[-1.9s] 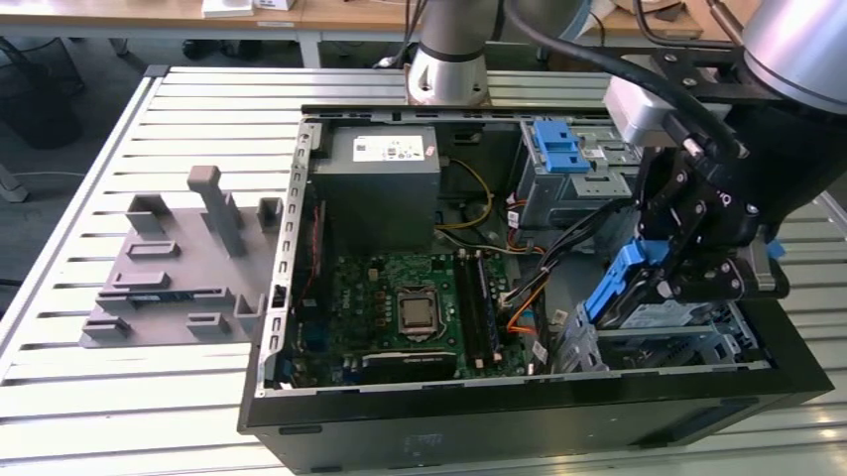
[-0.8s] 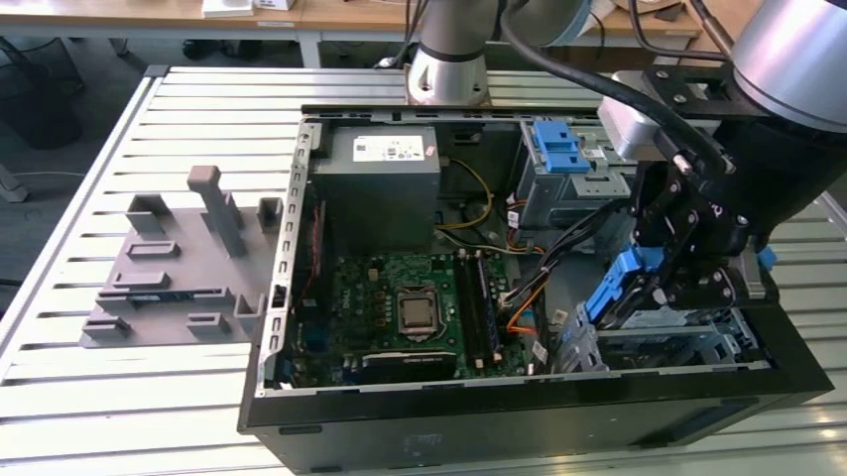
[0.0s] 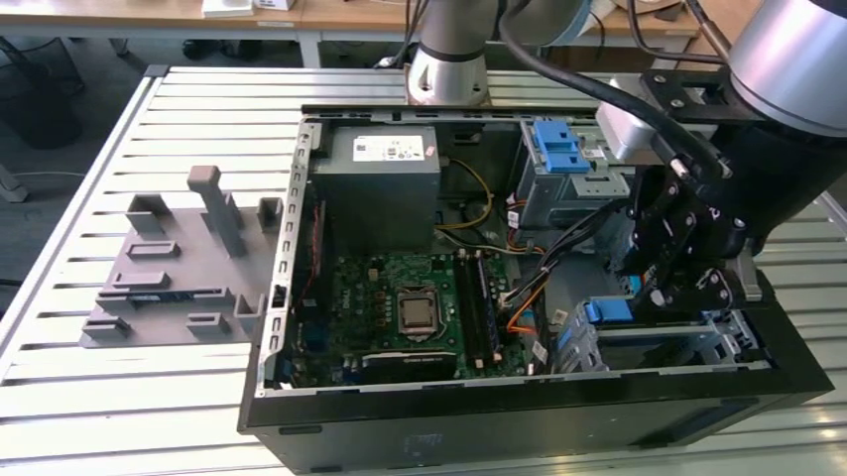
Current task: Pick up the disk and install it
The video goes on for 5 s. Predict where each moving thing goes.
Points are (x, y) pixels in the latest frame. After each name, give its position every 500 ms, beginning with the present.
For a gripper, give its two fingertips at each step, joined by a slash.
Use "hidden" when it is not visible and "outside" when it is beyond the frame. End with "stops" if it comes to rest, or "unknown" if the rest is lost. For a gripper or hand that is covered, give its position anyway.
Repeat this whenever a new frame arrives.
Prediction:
black robot gripper: (633, 309)/(622, 274) (628, 302)/(620, 281) (625, 297)/(621, 288) (625, 297)/(621, 288) (625, 297)/(621, 288) (627, 298)/(623, 289) (634, 300)/(630, 291) (645, 298)/(641, 289) (655, 295)/(652, 286) (664, 292)/(660, 282) (667, 287)/(663, 278)

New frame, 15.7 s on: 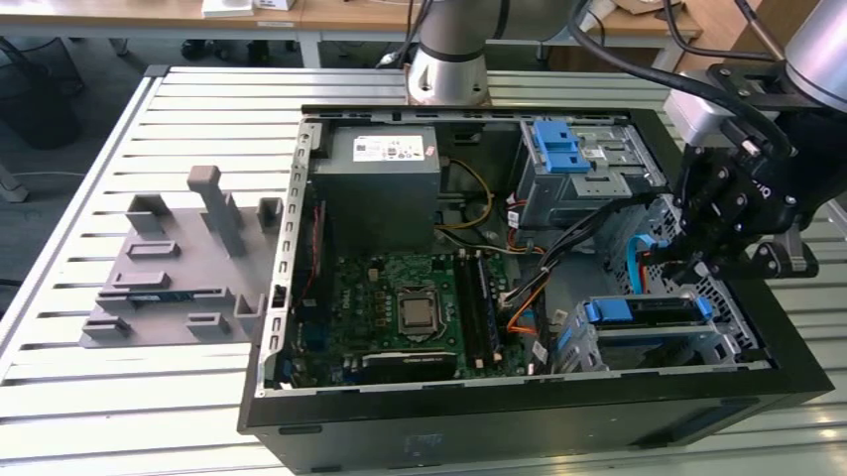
black robot gripper: (667, 279)/(652, 255) (666, 279)/(652, 255) (665, 279)/(652, 257) (664, 280)/(654, 260) (664, 284)/(655, 265) (664, 287)/(656, 269) (664, 291)/(658, 274) (664, 294)/(659, 278) stops

